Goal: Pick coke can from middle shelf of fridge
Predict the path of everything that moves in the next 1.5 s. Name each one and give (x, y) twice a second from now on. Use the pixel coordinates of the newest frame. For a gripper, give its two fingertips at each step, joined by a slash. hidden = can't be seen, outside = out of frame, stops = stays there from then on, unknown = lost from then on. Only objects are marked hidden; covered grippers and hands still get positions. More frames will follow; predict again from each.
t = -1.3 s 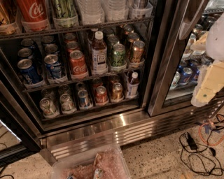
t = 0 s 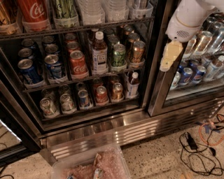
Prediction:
white robot gripper with yellow fingers: (163, 70)/(169, 29) (163, 71)/(169, 30) (164, 73)/(170, 31) (167, 76)/(171, 33)

